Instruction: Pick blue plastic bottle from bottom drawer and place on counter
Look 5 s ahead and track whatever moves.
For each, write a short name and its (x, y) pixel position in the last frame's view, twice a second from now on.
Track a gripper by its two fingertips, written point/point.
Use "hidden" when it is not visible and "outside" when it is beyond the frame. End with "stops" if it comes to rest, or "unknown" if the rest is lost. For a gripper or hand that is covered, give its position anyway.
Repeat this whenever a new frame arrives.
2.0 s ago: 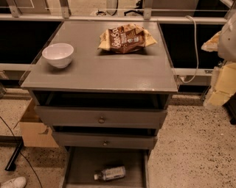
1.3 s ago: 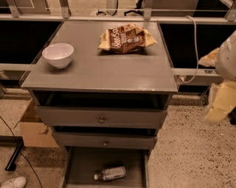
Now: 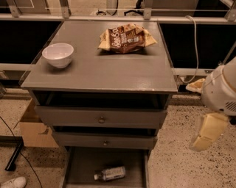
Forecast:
robot gripper: (186, 87)/(193, 148) (179, 94)/(185, 154) (175, 94)/(179, 149) (170, 102)/(172, 156) (163, 111)/(164, 163) (160, 115)/(162, 165) (152, 123)/(155, 175) (147, 128)/(150, 180) (146, 131)/(149, 182) (145, 133)/(145, 181) (142, 136)/(143, 184)

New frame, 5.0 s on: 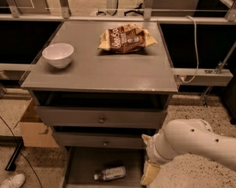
robot gripper: (142, 136)/(143, 184) (136, 142)/(138, 187) (135, 145)/(136, 187) (132, 148)/(133, 187) (131, 149)/(132, 187) (127, 151)/(128, 187) (122, 154)/(124, 187) (120, 156)/(122, 187) (119, 157)/(122, 187) stops

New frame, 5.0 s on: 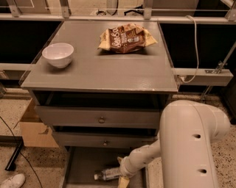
clear plastic bottle with blue label: (110, 173) (110, 173) (110, 173) (110, 173) (110, 173) (110, 173) (110, 173) (110, 175) (109, 178) stops
robot gripper: (118, 158)/(120, 187) (116, 157)/(119, 187) (114, 158)/(117, 187) (112, 159)/(114, 187) (110, 160)/(112, 187) (110, 162)/(113, 187) (111, 163)/(114, 187) (111, 165)/(113, 187) (110, 170)/(111, 186) stops

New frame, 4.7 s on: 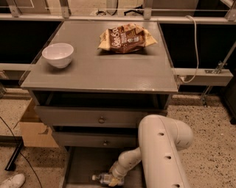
clear plastic bottle with blue label: (108, 179) (109, 178) (110, 176) (111, 174) (114, 173) (119, 174) (127, 179) (132, 181) (134, 178) (135, 175) (135, 170)
robot gripper: (110, 171)/(111, 185) (110, 170)/(112, 184) (111, 169)/(112, 183) (112, 168)/(113, 181) (116, 167)/(115, 180) (121, 168)/(120, 182) (129, 171)/(127, 186) (135, 173)/(133, 187) (137, 171)/(134, 186) (138, 168)/(136, 184) (138, 163)/(136, 180)

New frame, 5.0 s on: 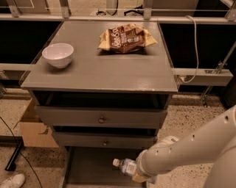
clear plastic bottle with blue label: (135, 170) (135, 167) (136, 167) (138, 167) (143, 168) (143, 160) (144, 151) (144, 148) (146, 142) (148, 132) (149, 128)
robot gripper: (138, 163)/(136, 180) (138, 160)/(136, 177) (139, 159)/(136, 177) (141, 159)/(138, 177) (146, 158)/(143, 177) (147, 150)/(144, 170) (147, 140)/(145, 161) (147, 137)/(145, 159) (149, 130)/(146, 152) (151, 120)/(148, 142) (152, 117)/(149, 138)

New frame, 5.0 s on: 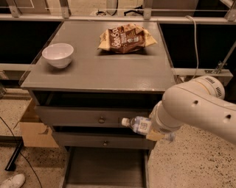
clear plastic bottle with blue label: (149, 128) (153, 122) (158, 113) (165, 103) (169, 90) (164, 79) (160, 68) (154, 59) (147, 59) (141, 63) (138, 66)
robot gripper: (152, 117)/(149, 138) (156, 111)/(153, 132) (162, 103)/(159, 123) (168, 93)/(166, 113) (171, 80)/(170, 102) (166, 69)/(166, 90) (162, 57)/(162, 78) (155, 47)/(157, 68) (146, 48)/(150, 68) (140, 51)/(145, 71) (138, 55)/(143, 74)

